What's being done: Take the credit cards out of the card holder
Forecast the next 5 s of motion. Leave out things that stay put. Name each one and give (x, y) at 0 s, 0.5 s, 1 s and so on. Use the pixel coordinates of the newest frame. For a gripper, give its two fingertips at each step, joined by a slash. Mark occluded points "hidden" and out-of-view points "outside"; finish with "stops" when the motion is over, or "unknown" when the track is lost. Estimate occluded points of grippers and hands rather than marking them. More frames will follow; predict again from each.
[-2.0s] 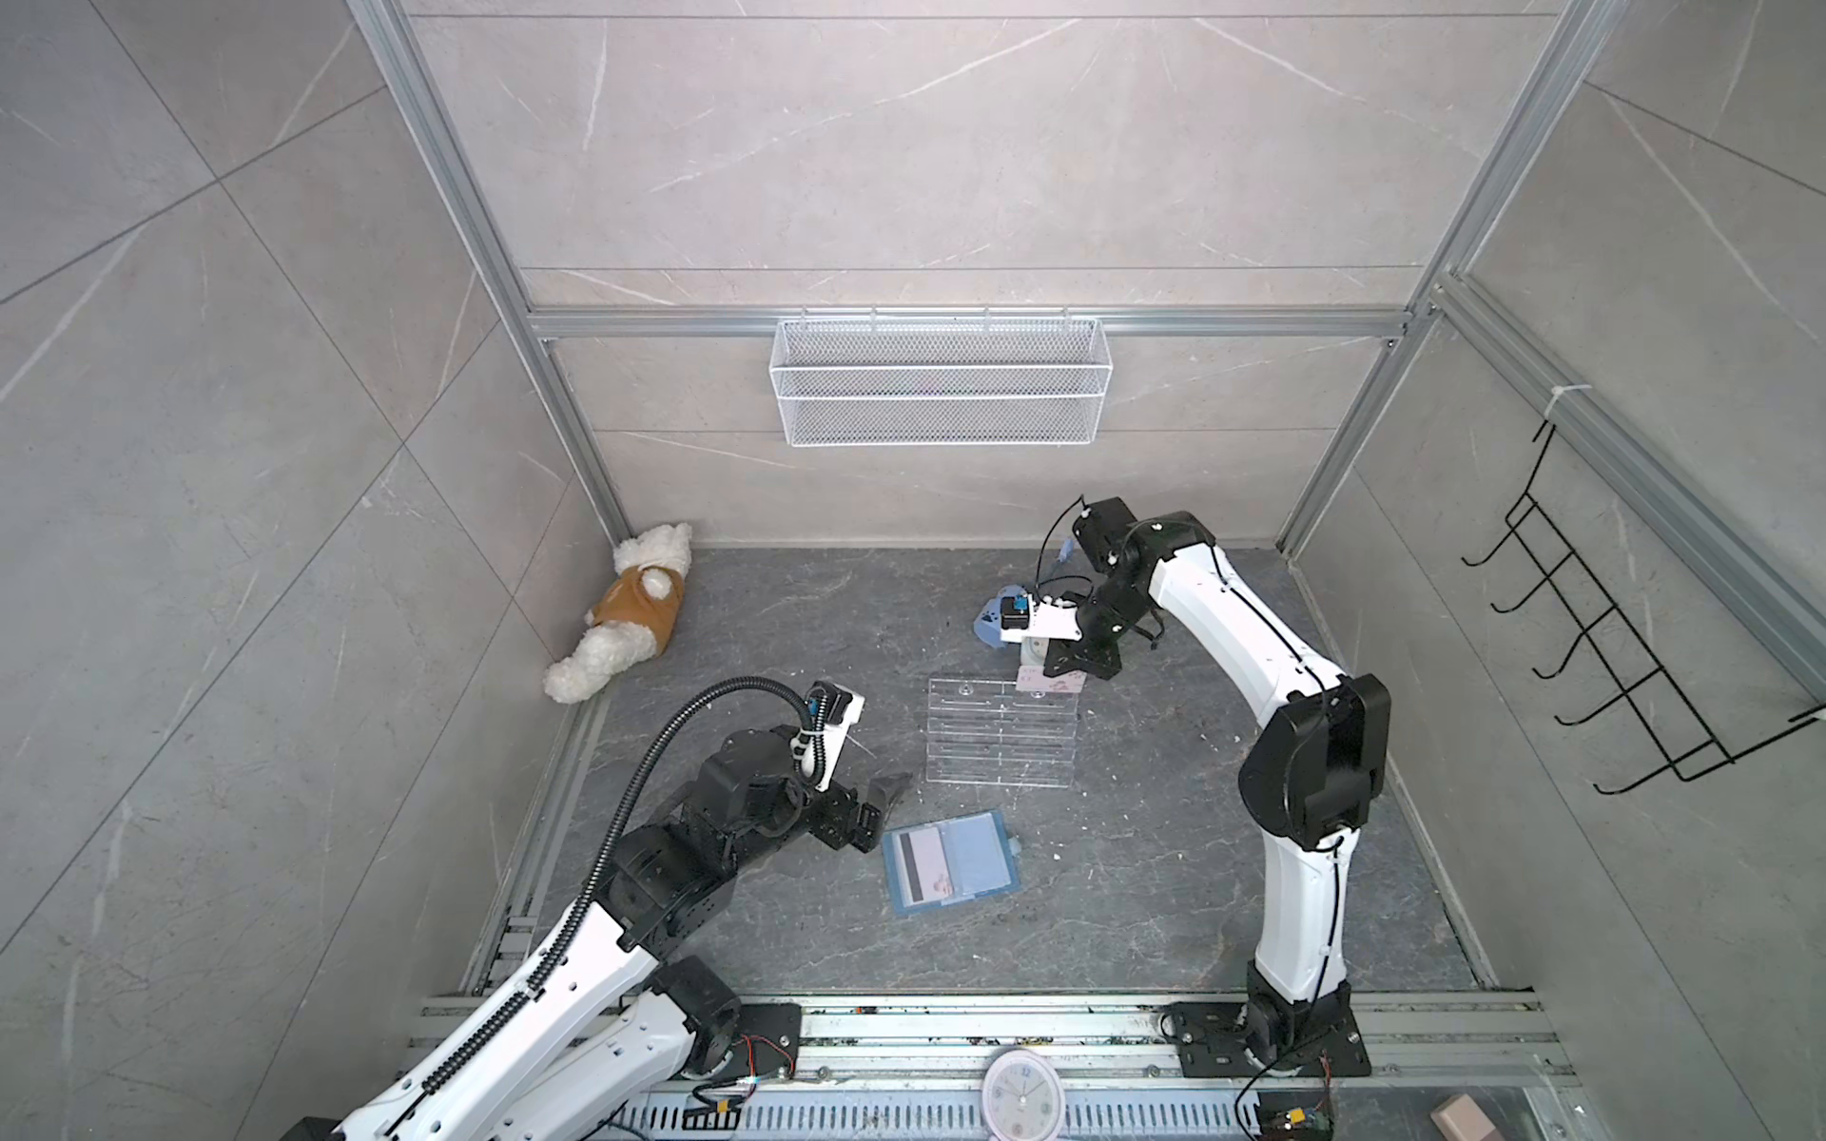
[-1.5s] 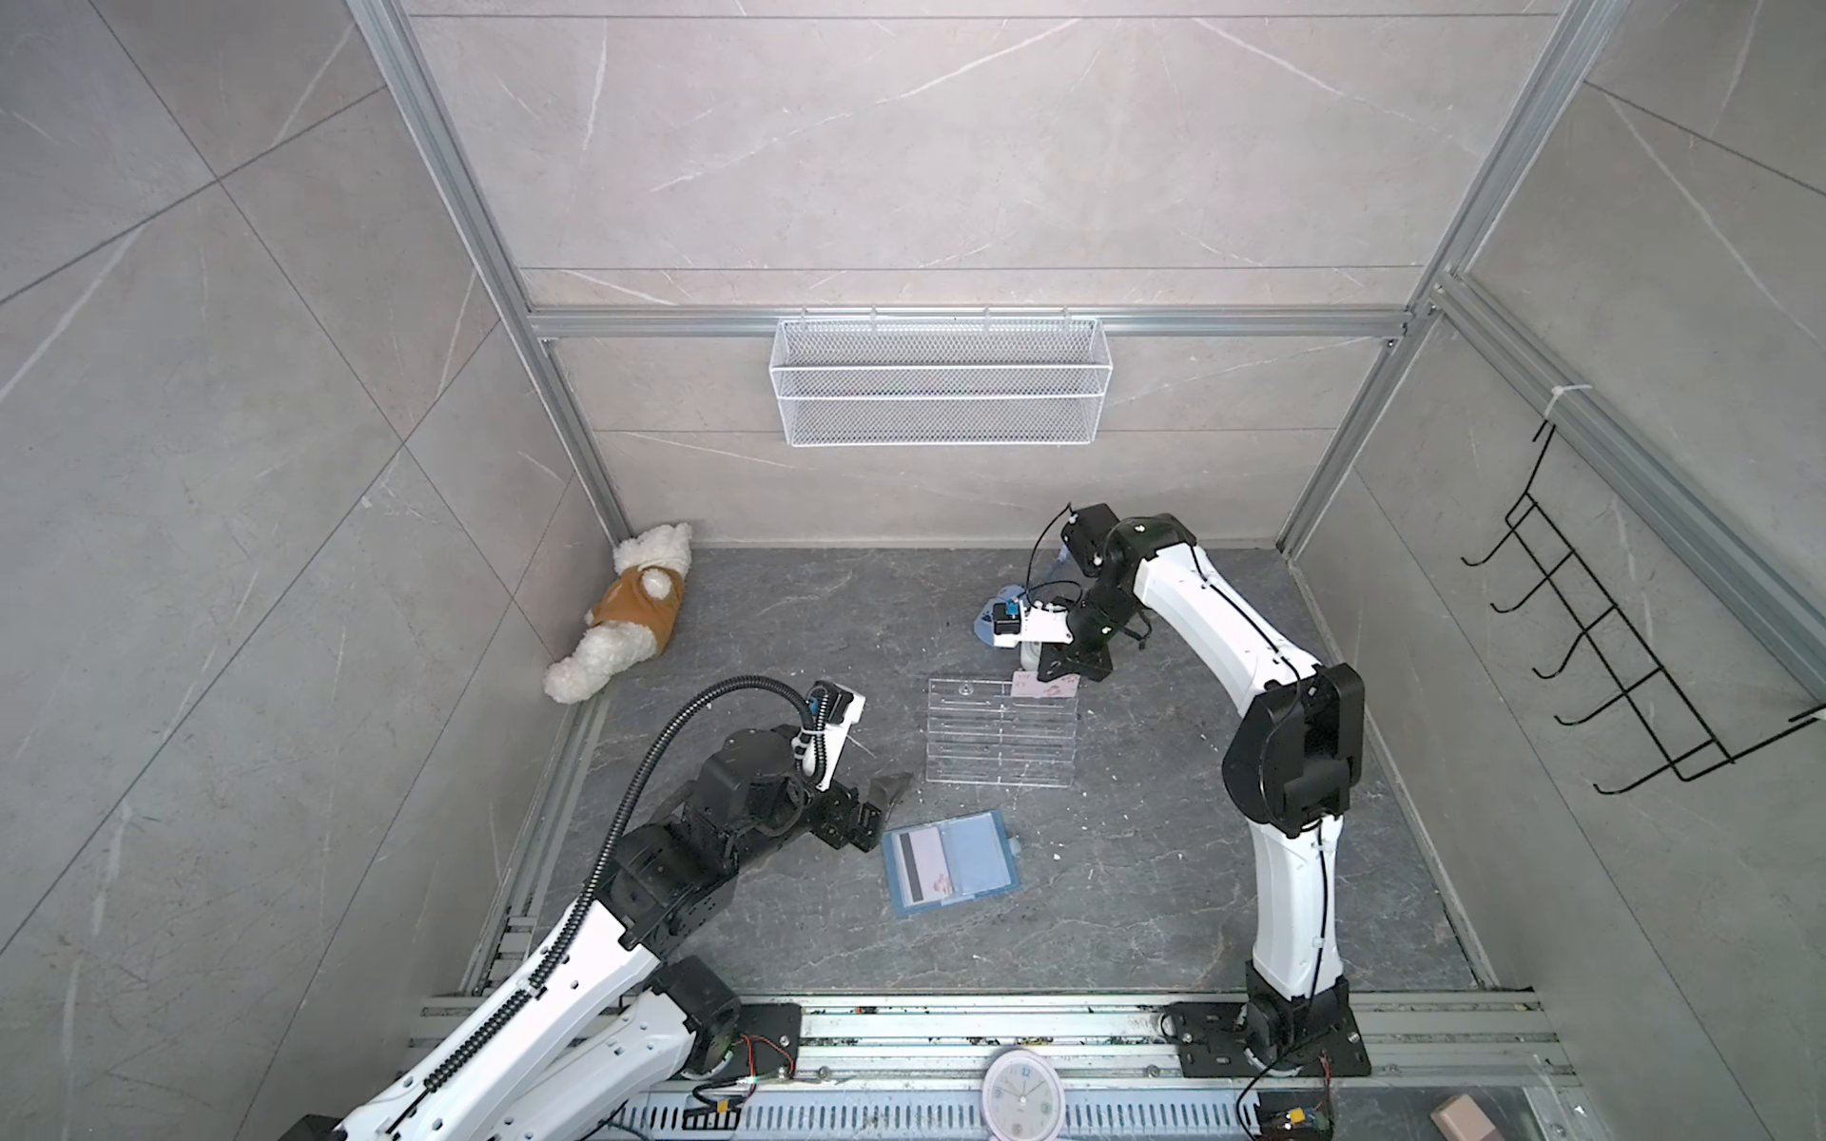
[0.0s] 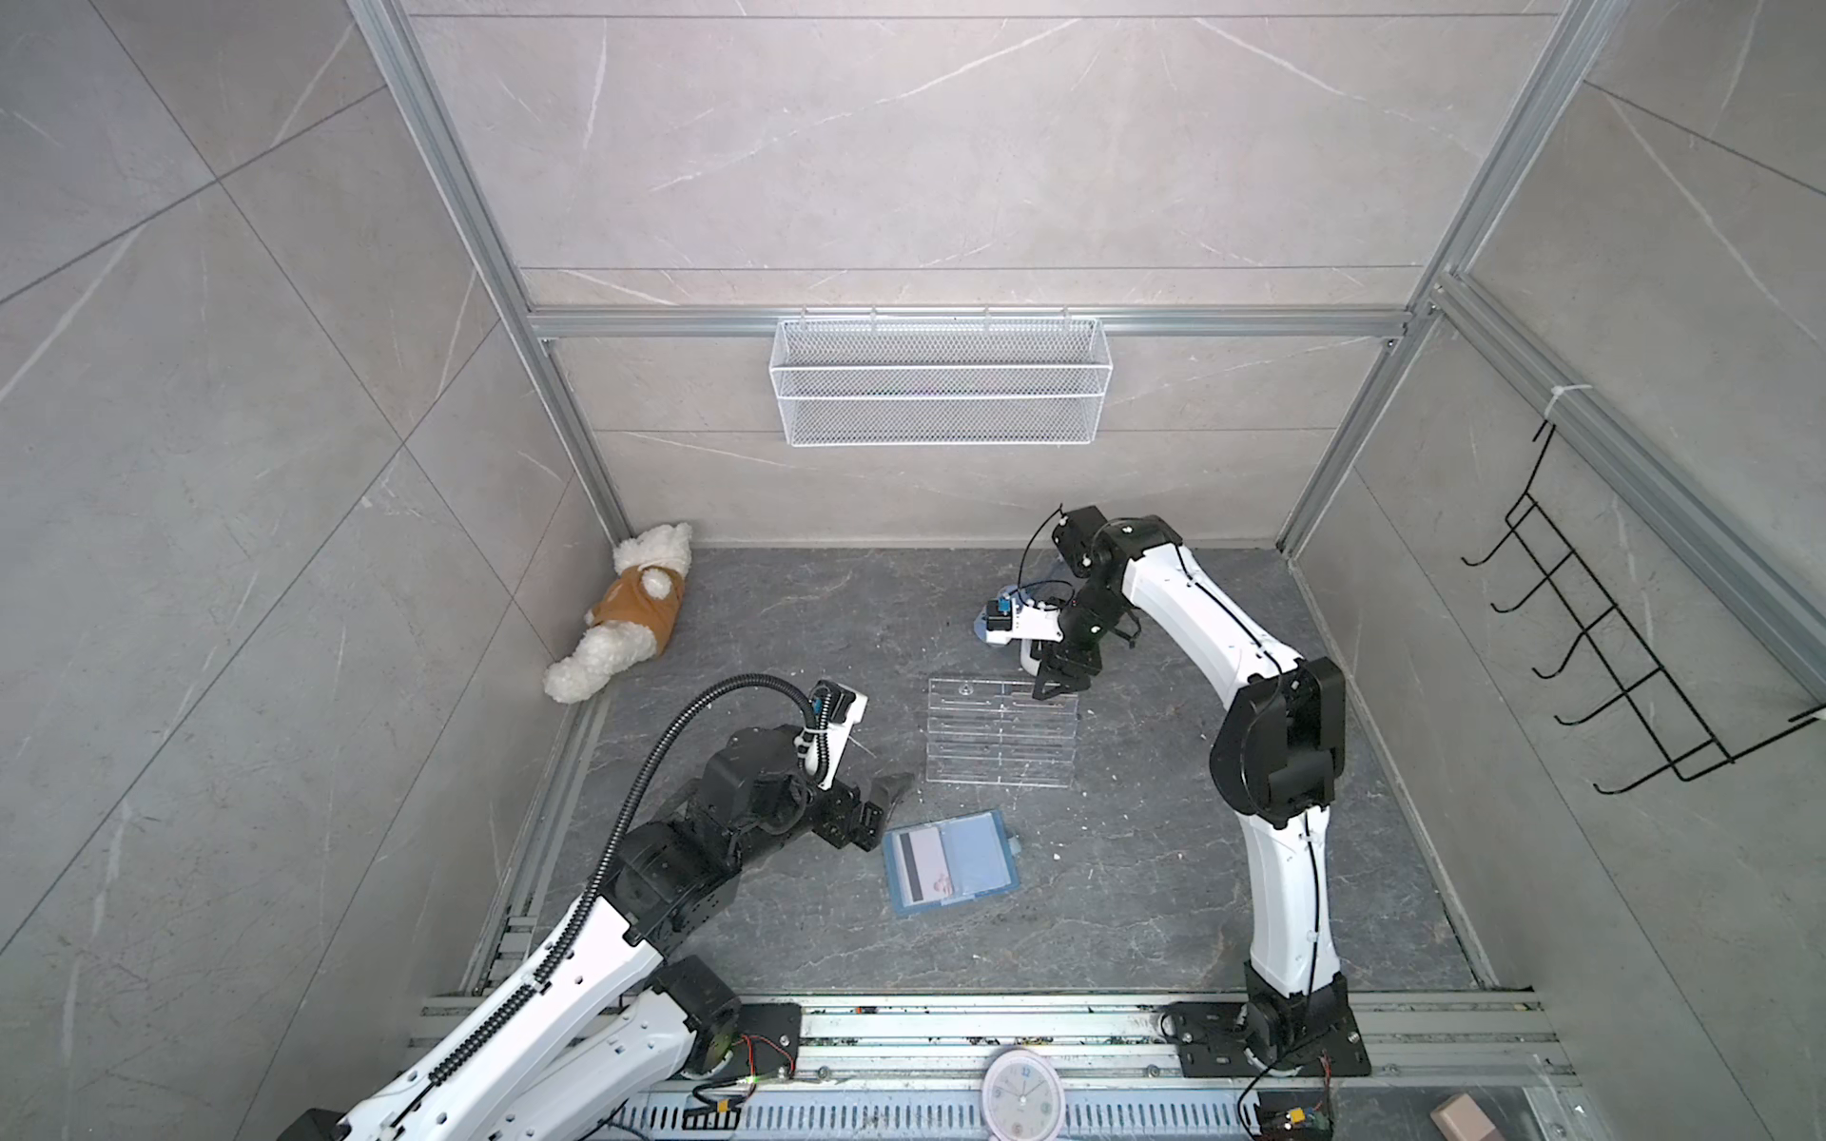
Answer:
robot's left gripper: (840, 740)/(908, 781) (846, 744)/(913, 781) (841, 746)/(909, 783) (842, 745)/(911, 781) (842, 742)/(911, 778) (845, 777)/(913, 782) (846, 862)/(903, 836) (855, 901)/(902, 866) (866, 905)/(904, 871) (887, 892)/(918, 859) (902, 876)/(923, 854)
robot's right gripper: (1039, 697)/(1035, 659) (1042, 682)/(1040, 619) (1044, 704)/(1043, 642) (1036, 688)/(1041, 628) (1037, 663)/(1048, 600) (1105, 576)/(1172, 516) (1168, 599)/(1250, 584) (1115, 739)/(1130, 739) (1013, 867)/(1020, 866) (987, 872)/(991, 871) (981, 864)/(983, 864)

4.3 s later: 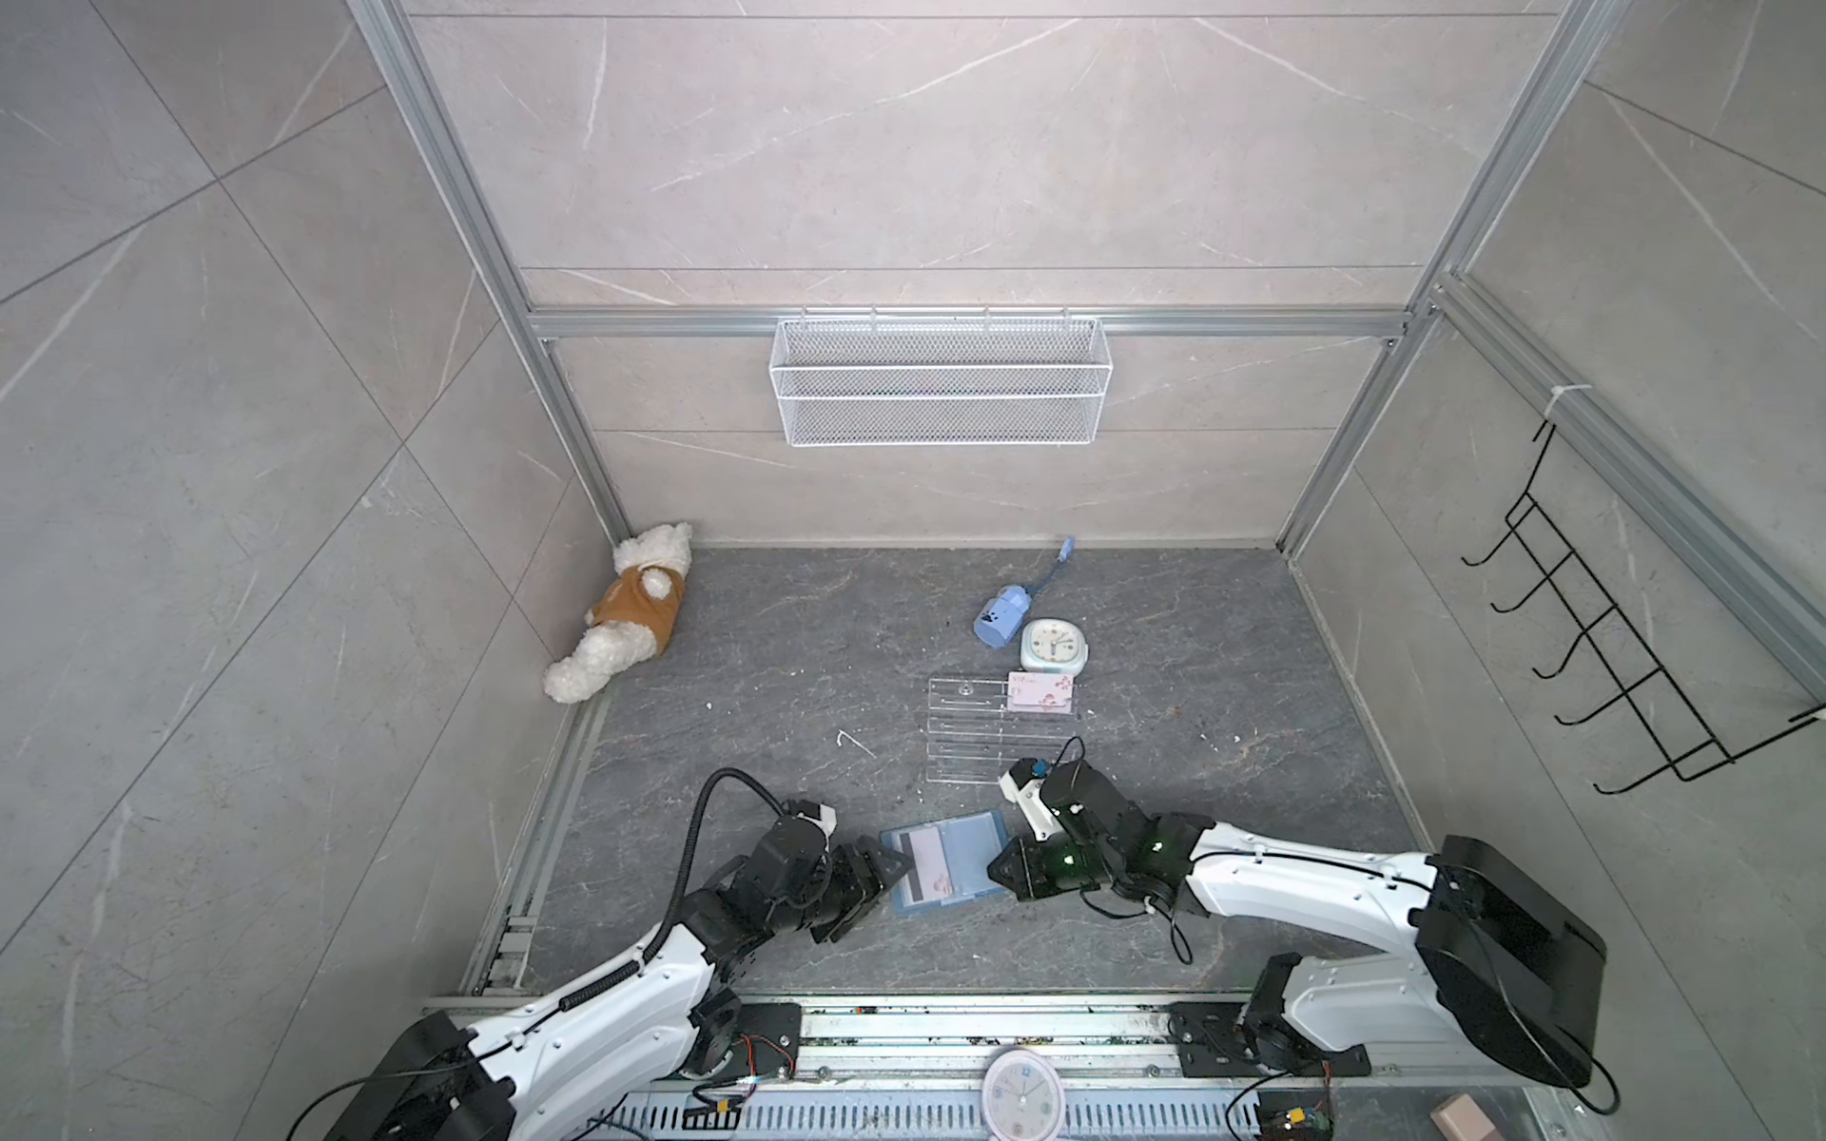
robot's left gripper: (877, 898)/(910, 865) (897, 884)/(924, 855) (908, 861)/(921, 847) stops
robot's right gripper: (989, 873)/(994, 872) (983, 867)/(985, 867) (978, 862)/(980, 862) (977, 862)/(980, 862) (972, 862)/(993, 861) (945, 860)/(997, 846) (929, 883)/(996, 858) (919, 880)/(986, 855) (915, 879)/(982, 855) (922, 881)/(989, 855) (934, 873)/(1003, 849)

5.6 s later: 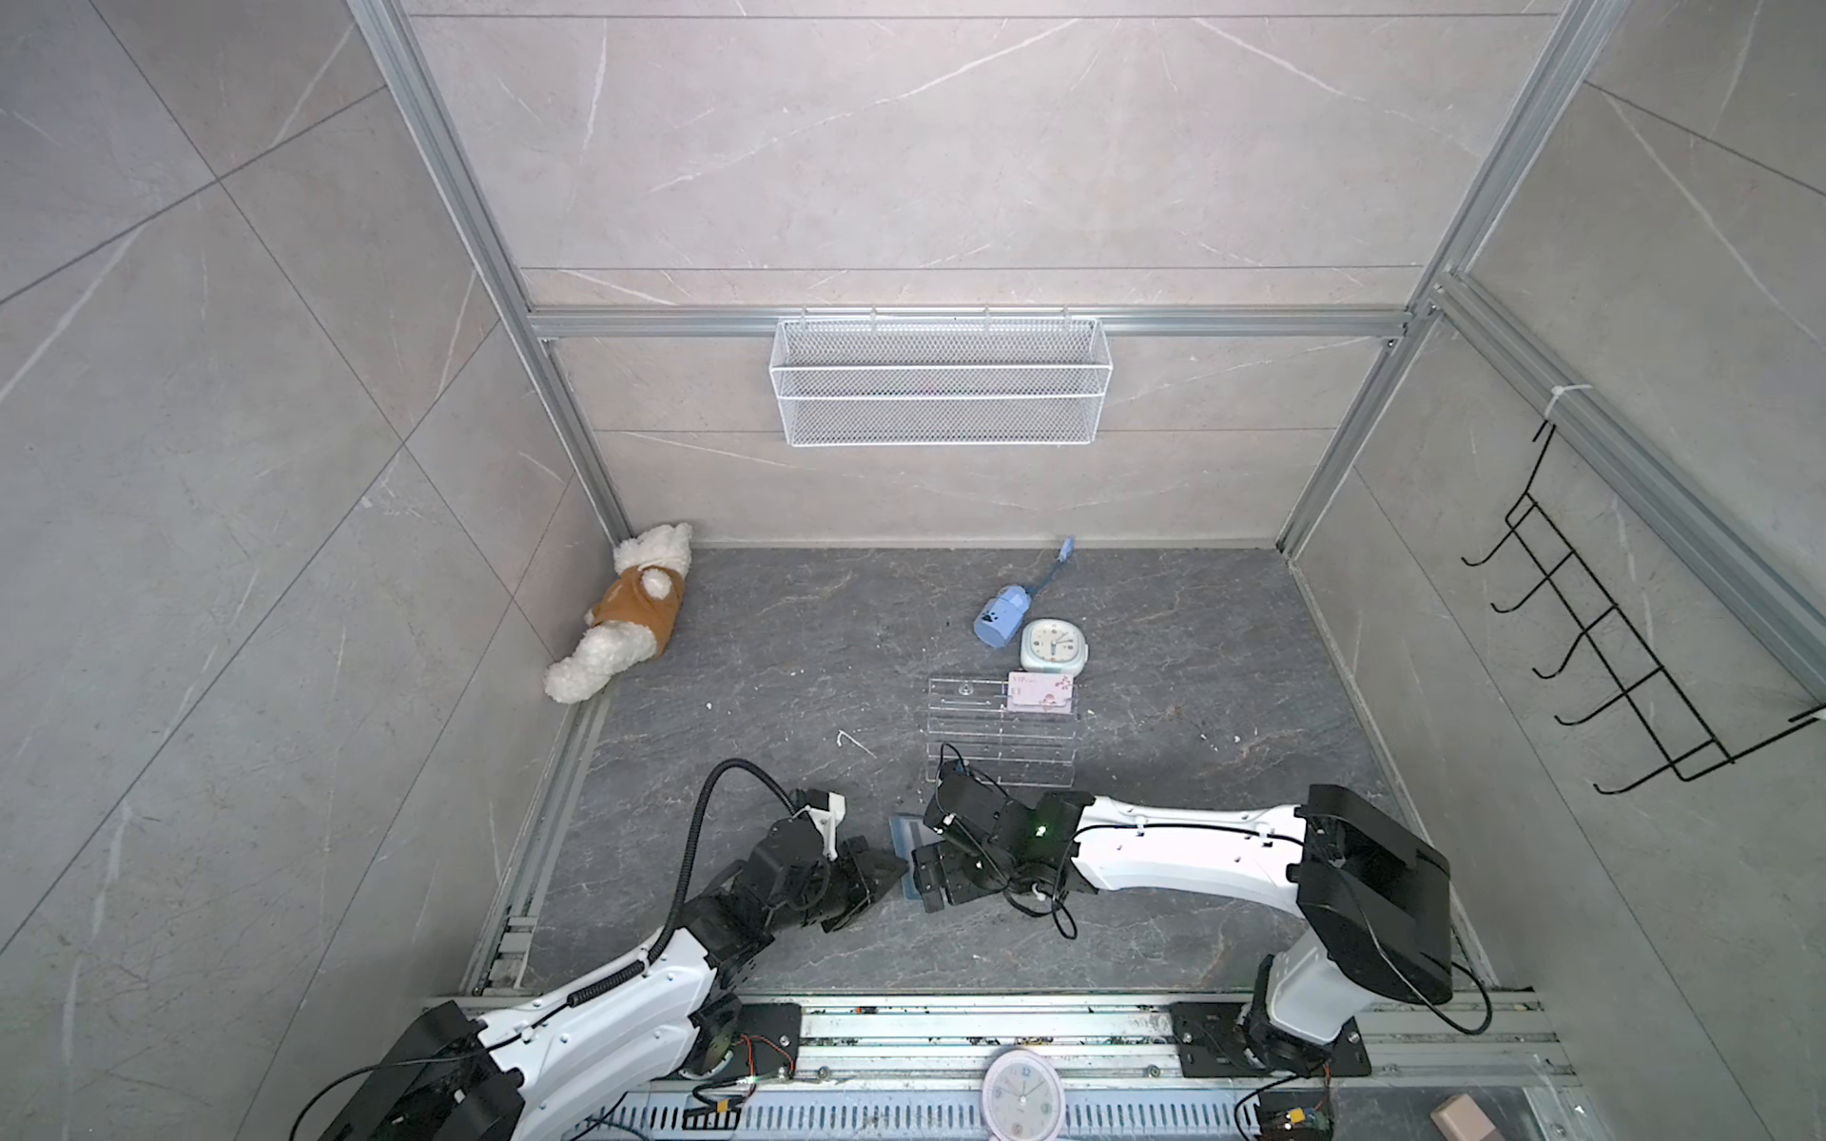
robot's left gripper: (903, 869)/(905, 867) (903, 869)/(904, 868) (902, 869)/(904, 867) (902, 869)/(904, 867) (893, 876)/(895, 875) (863, 859)/(898, 838) (872, 819)/(926, 786) (899, 818)/(947, 786) (905, 833)/(949, 801) (924, 855)/(964, 826) (933, 861)/(966, 835)
robot's right gripper: (918, 881)/(985, 860) (915, 885)/(982, 865) (920, 881)/(988, 861) (933, 876)/(1002, 857) (962, 873)/(1030, 859) (1017, 841)/(1083, 831) (1021, 827)/(1047, 823) (1009, 825)/(1011, 825) (1000, 817)/(1002, 816) (991, 824)/(993, 824) (990, 835)/(992, 835)

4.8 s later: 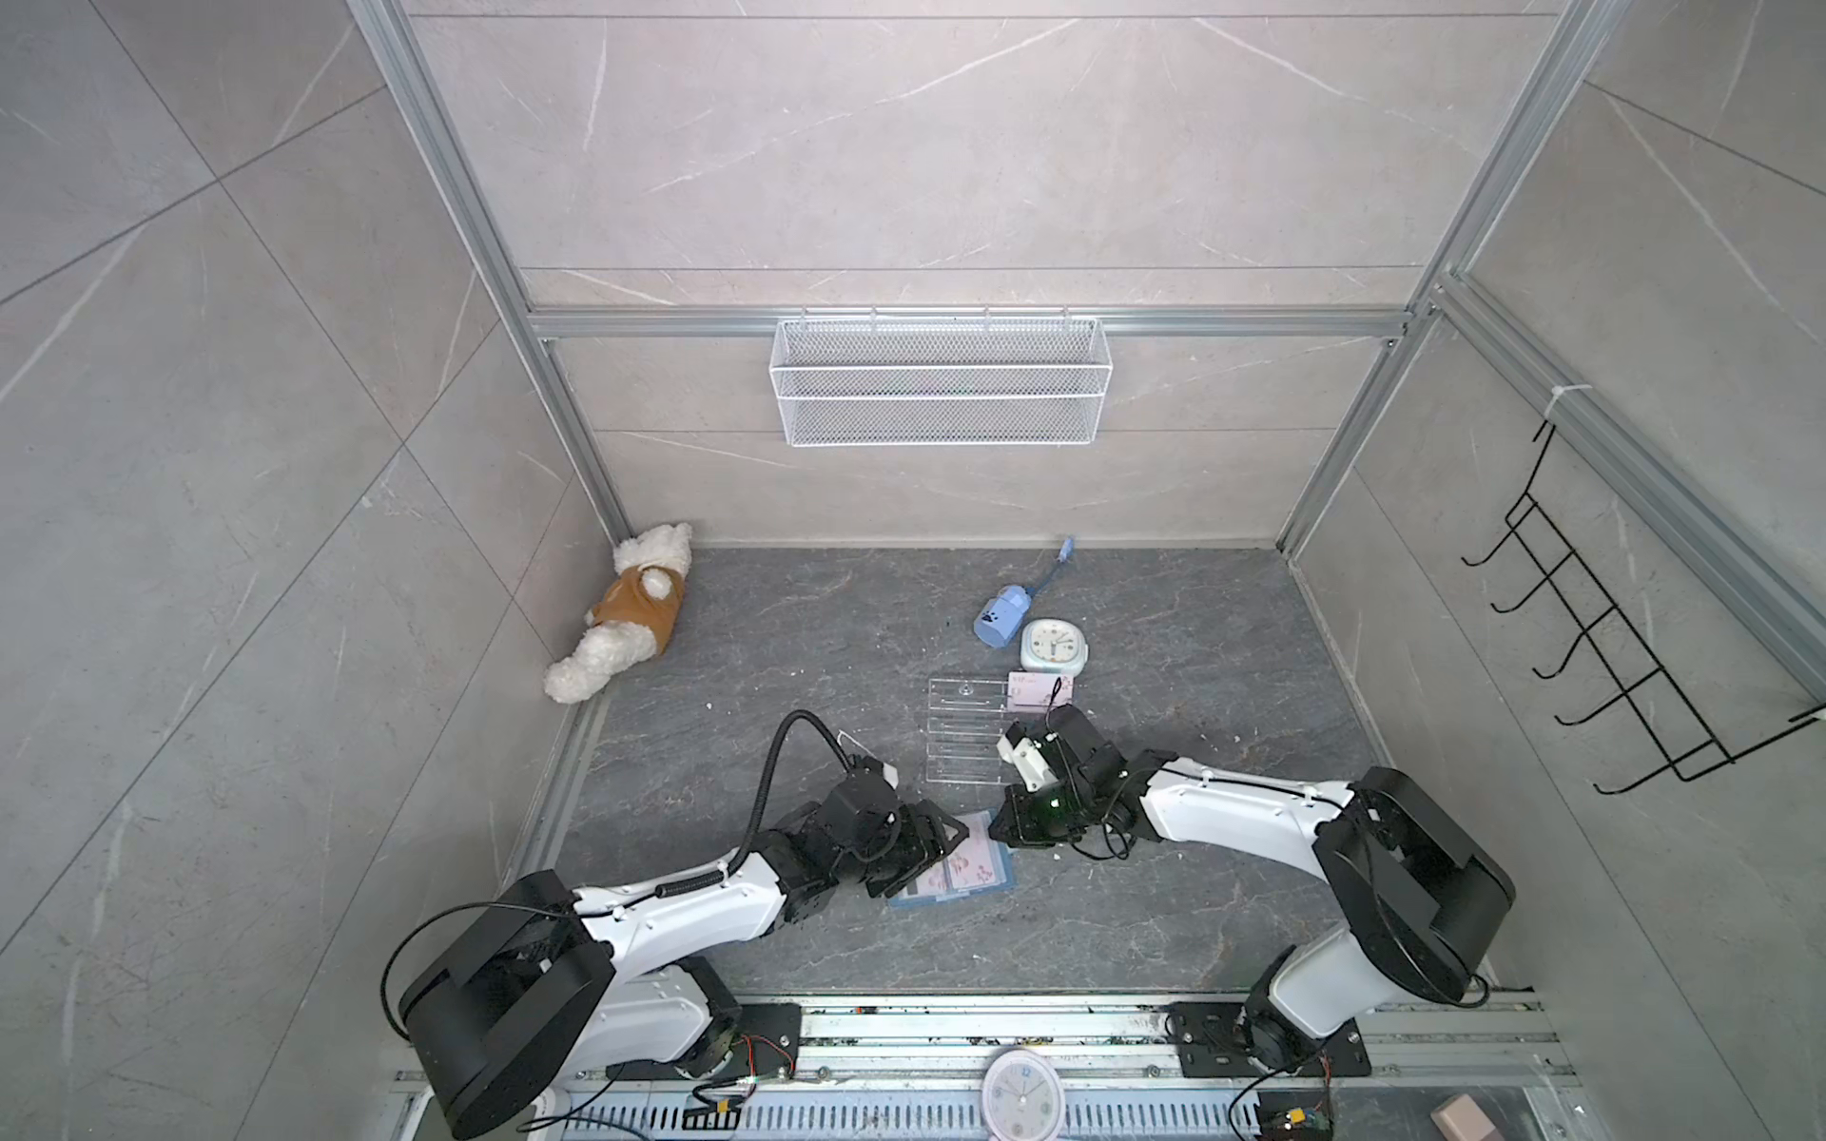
pink patterned card: (970, 853) (970, 853) (966, 850) (961, 851) (957, 853) (951, 853) (941, 856) (932, 856) (952, 813) (983, 763) (1034, 729)
robot's left gripper: (931, 859)/(966, 832) (932, 866)/(965, 841) (933, 868)/(961, 846) (935, 868)/(953, 853) (944, 860)/(945, 859) (937, 860)/(939, 858) (930, 862)/(932, 861) (919, 856)/(922, 855) (933, 816)/(935, 815) (972, 765)/(974, 764) (1039, 716)/(1040, 715)
robot's right gripper: (990, 833)/(992, 833) (992, 840)/(993, 840) (989, 845)/(991, 845) (982, 847)/(983, 847) (980, 849)/(981, 849) (978, 849)/(980, 849) (978, 849)/(980, 849) (975, 844)/(999, 844) (989, 794)/(1044, 791) (1066, 726)/(1116, 739) (1115, 678)/(1137, 703)

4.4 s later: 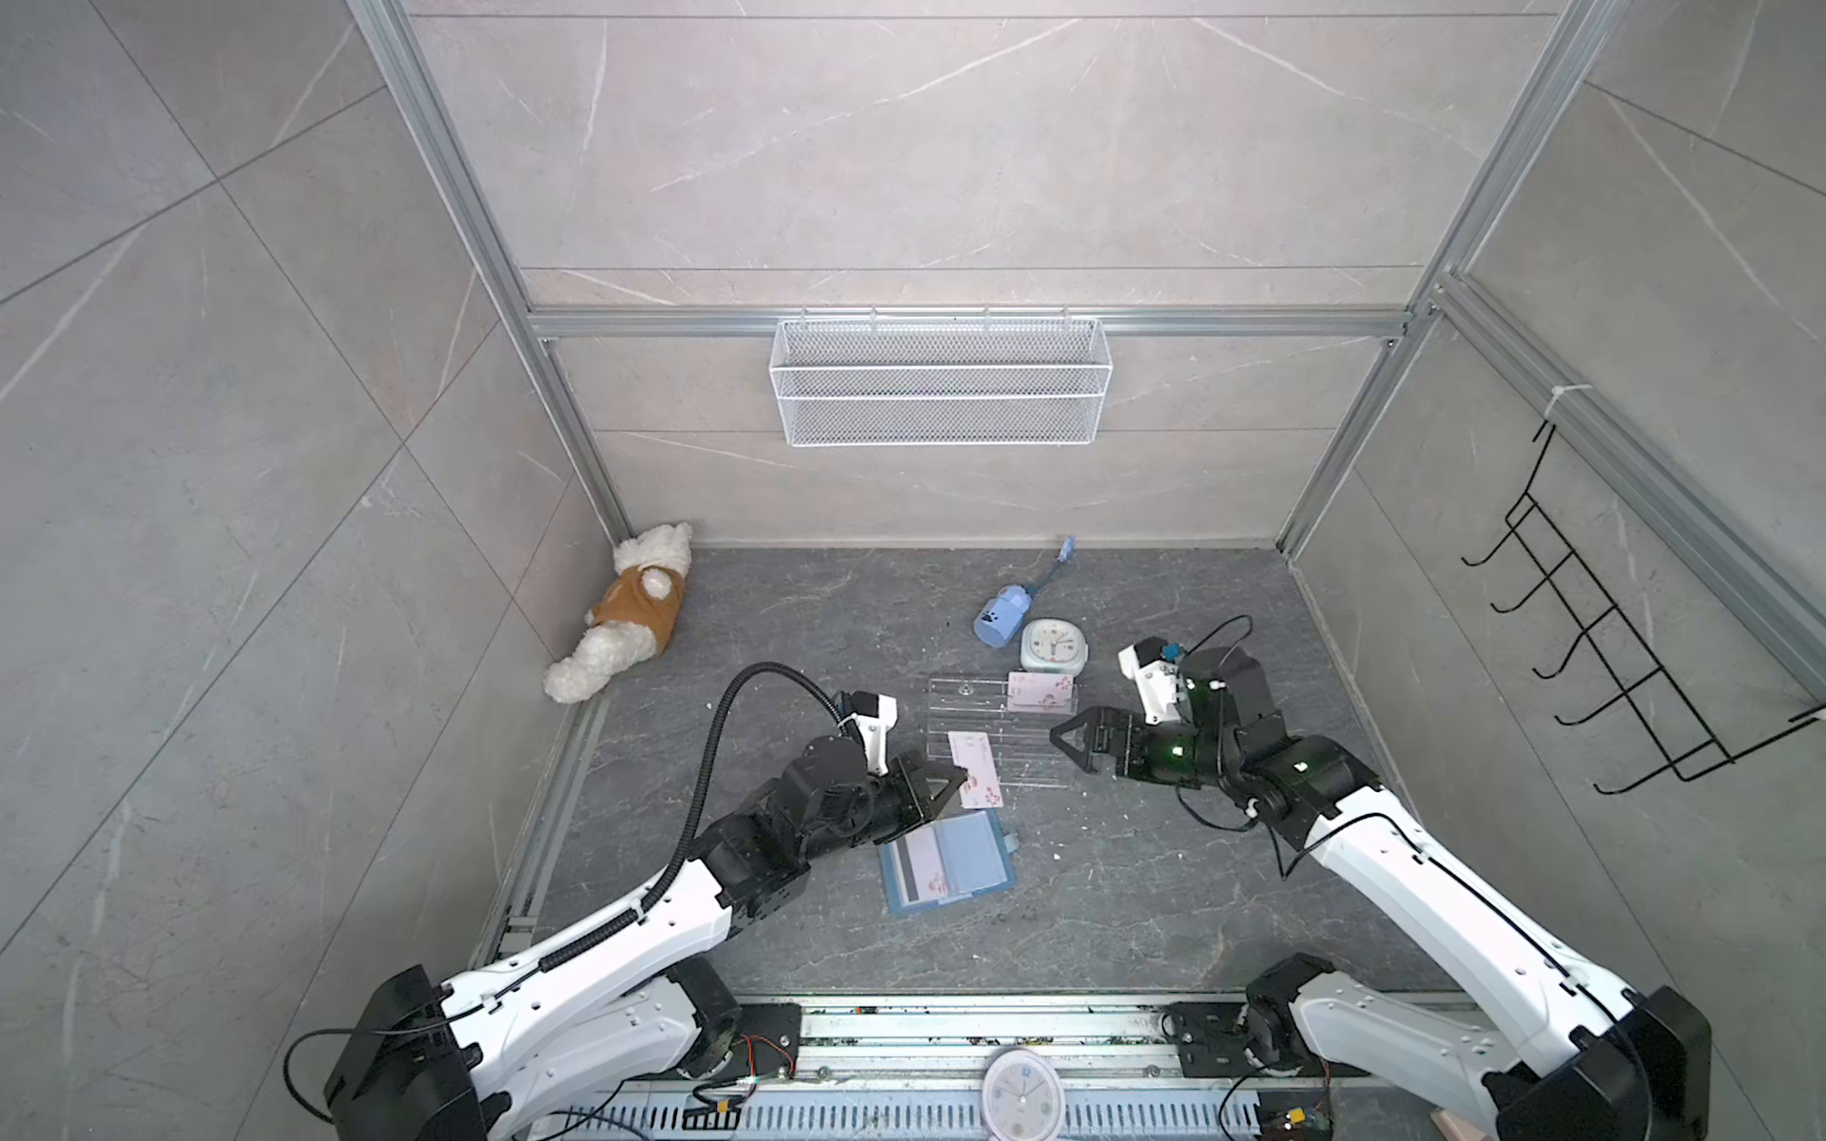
pink patterned card: (973, 770) (1024, 736) (1075, 701) (1100, 693) (1104, 699) (1112, 721) (1133, 720) (1153, 702) (1148, 709) (1139, 703) (1131, 697)
robot's left gripper: (961, 777)/(963, 776) (1024, 724)/(1026, 722) (1068, 700)/(1069, 699) (1084, 705)/(1084, 704) (1086, 707)/(1087, 706) (1042, 732)/(1071, 712) (879, 695)/(949, 697) (819, 690)/(902, 713) (816, 711)/(898, 732) (796, 724)/(878, 742) (782, 740)/(864, 757)
robot's right gripper: (1052, 737)/(1105, 745) (1110, 686)/(1138, 713) (1118, 674)/(1123, 693) (1115, 679)/(1114, 688) (1113, 690)/(1113, 691) (1119, 713)/(1119, 714) (1141, 712)/(1142, 712) (1161, 692)/(1162, 691) (1153, 705)/(1154, 704) (1143, 695)/(1144, 694) (1137, 693)/(1138, 691)

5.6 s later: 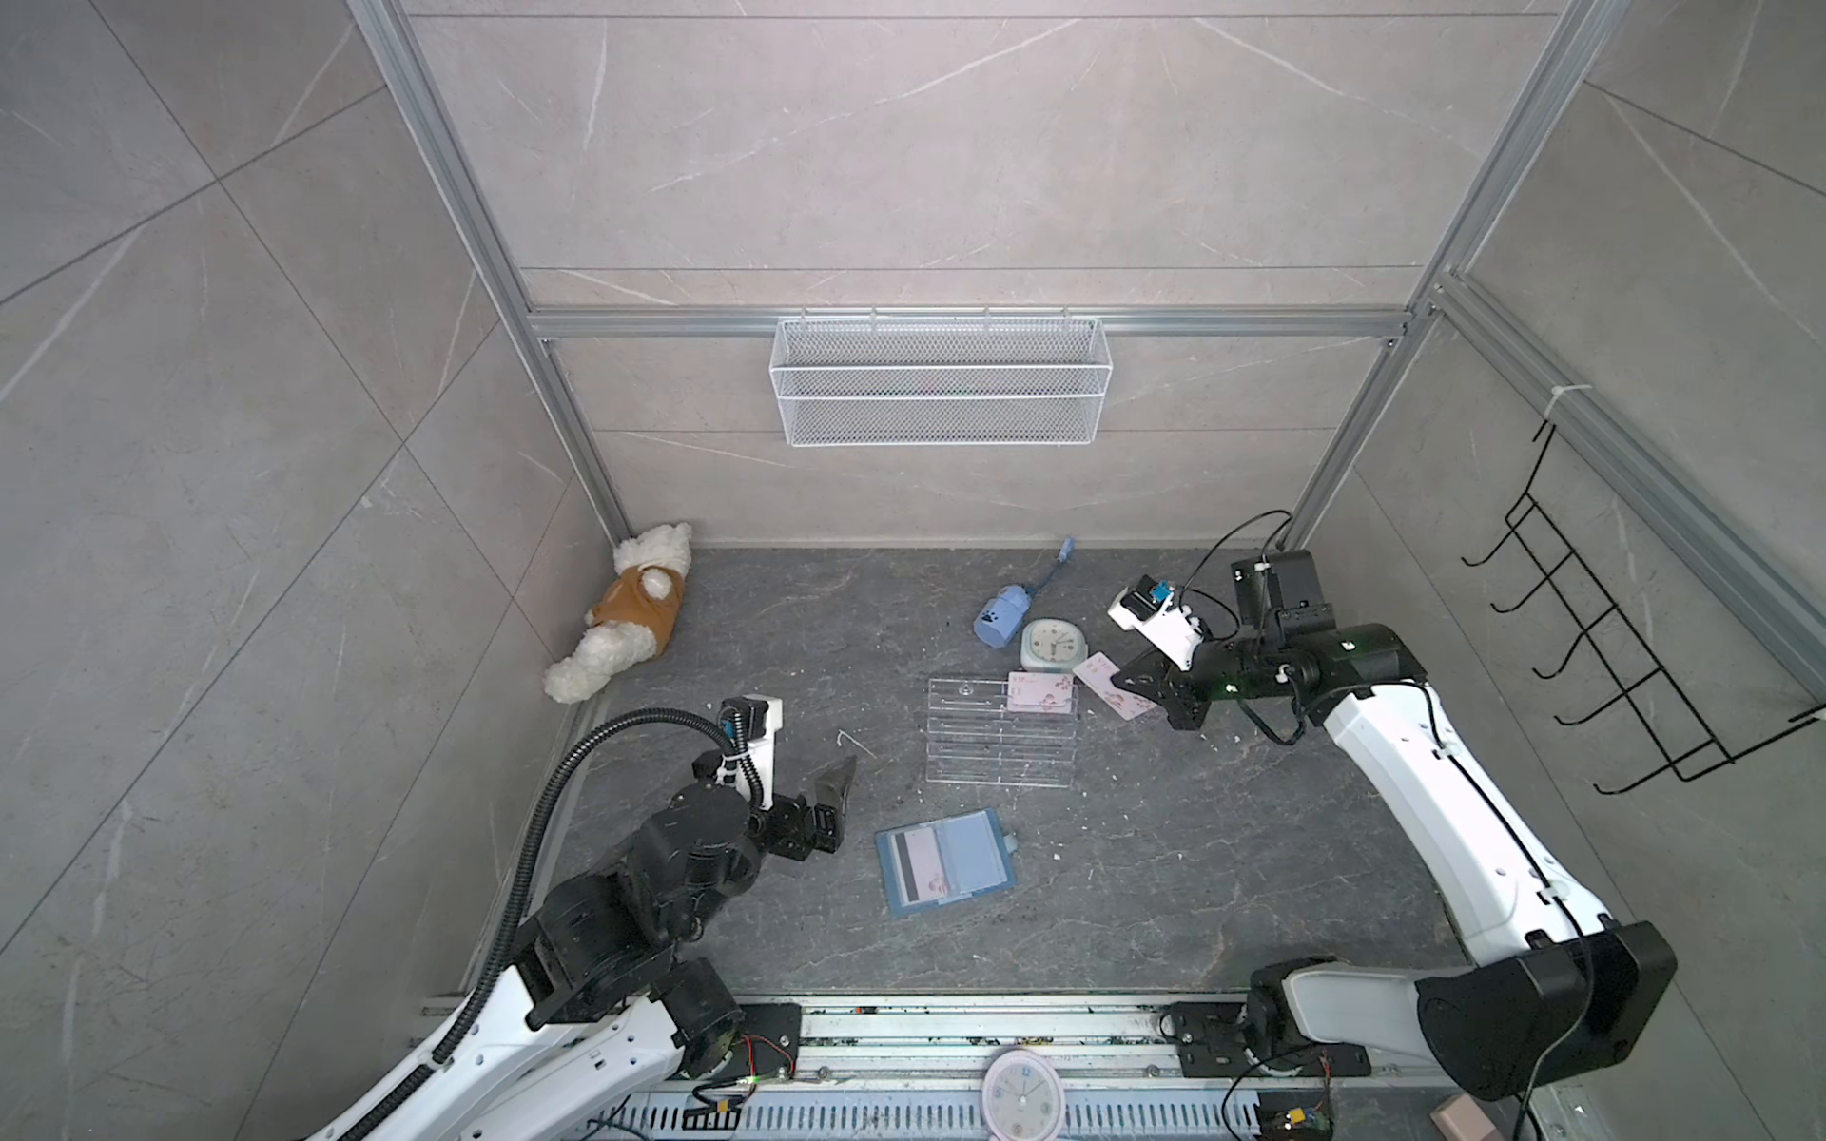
pink patterned card: (1116, 687) (1099, 665) (1078, 655) (1059, 657) (1046, 662) (1044, 674) stops
robot's right gripper: (1115, 681)/(1116, 679) (1098, 659)/(1099, 657) (1077, 648)/(1078, 646) (1059, 660)/(1059, 658) (1043, 666)/(1043, 665) (1043, 671)/(1042, 669) (1042, 672)/(1042, 670) (1039, 675)/(1039, 673) (1036, 679)/(1036, 677) (1039, 682)/(1039, 673) (1038, 667)/(1039, 641)

